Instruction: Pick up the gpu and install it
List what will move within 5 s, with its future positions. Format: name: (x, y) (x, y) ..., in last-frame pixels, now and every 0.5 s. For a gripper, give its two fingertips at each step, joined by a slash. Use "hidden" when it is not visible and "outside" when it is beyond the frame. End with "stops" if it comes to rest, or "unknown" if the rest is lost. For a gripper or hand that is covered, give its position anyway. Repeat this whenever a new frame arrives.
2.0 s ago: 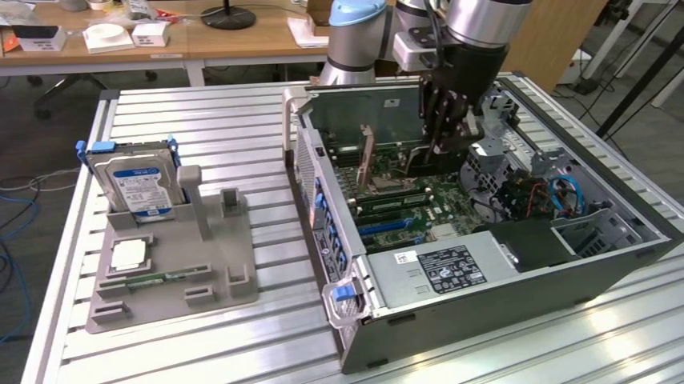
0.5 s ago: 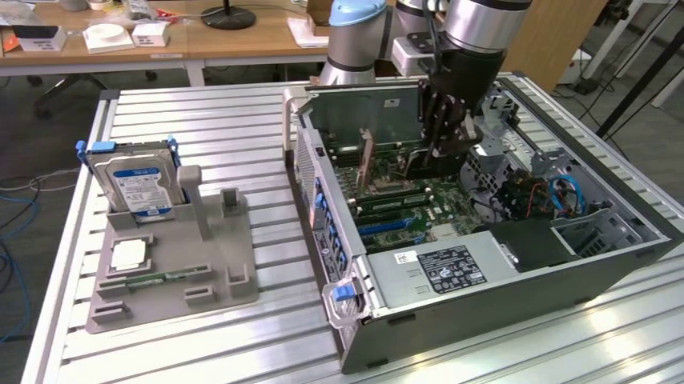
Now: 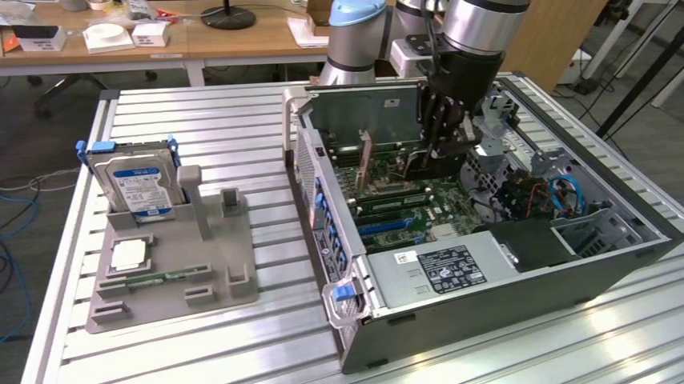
graphics card: (409, 165) (408, 166) (406, 167) (405, 169) (405, 169) (405, 169) (404, 169) (404, 170) (403, 173) (402, 178) (401, 185)
gripper: (424, 157)/(429, 165) (422, 158)/(427, 166) (421, 158)/(425, 166) (419, 159)/(424, 167) (418, 160)/(422, 168) (417, 160)/(422, 168) (417, 160)/(422, 168) (418, 161)/(422, 169) (419, 166)/(423, 174) (418, 171)/(422, 179) (415, 176)/(419, 184)

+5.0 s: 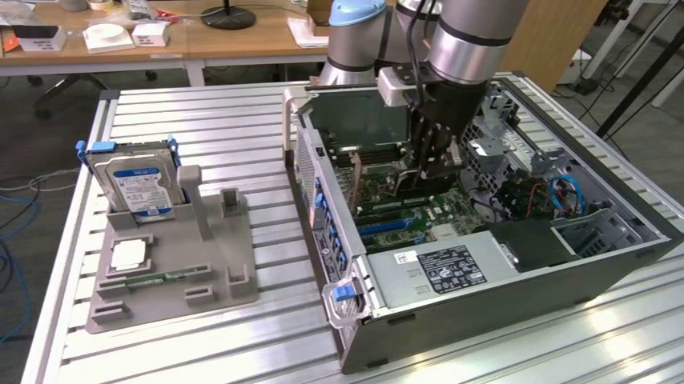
graphics card: (401, 185) (399, 189) (397, 193) (397, 194) (396, 196) (395, 198) (395, 199) (394, 202) (393, 204) (392, 207) (390, 209)
gripper: (415, 176)/(419, 184) (411, 181)/(415, 189) (409, 186)/(413, 194) (408, 189)/(412, 197) (408, 190)/(412, 199) (408, 191)/(412, 199) (407, 192)/(411, 200) (406, 195)/(410, 203) (404, 198)/(408, 207) (401, 201)/(405, 209) (399, 203)/(403, 211)

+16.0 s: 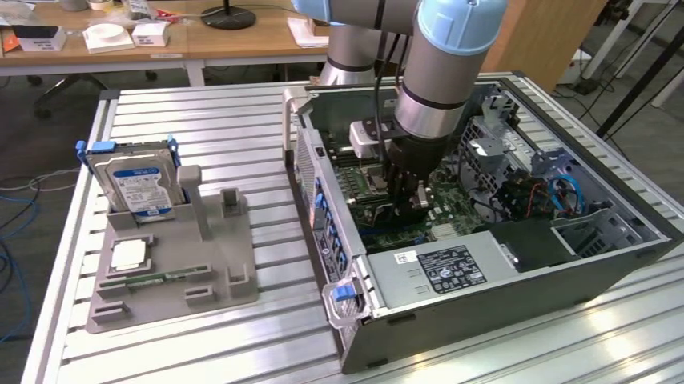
gripper: (391, 211)/(394, 219) (391, 211)/(394, 219) (391, 211)/(394, 219) (391, 211)/(394, 219) (390, 209)/(395, 221) (388, 204)/(398, 225) (389, 200)/(399, 223) (391, 192)/(402, 216) (392, 187)/(403, 211) stops

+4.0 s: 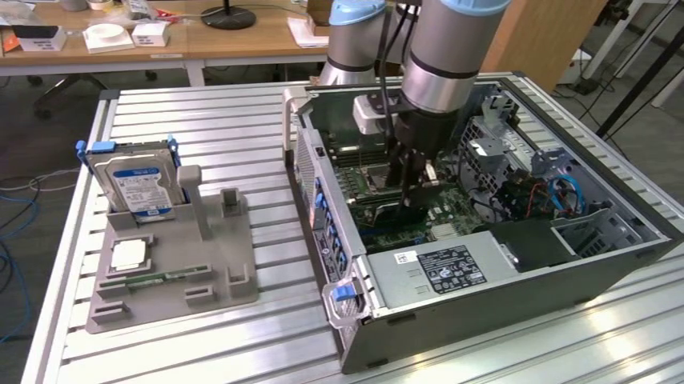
gripper: (392, 187)/(403, 211) (393, 185)/(404, 209) (394, 187)/(403, 207) (396, 193)/(400, 203) (398, 197)/(398, 198) (398, 197)/(398, 197) (398, 197)/(398, 197) (398, 197)/(398, 197) (397, 199)/(398, 200) (396, 203)/(396, 204) (396, 205)/(396, 205)

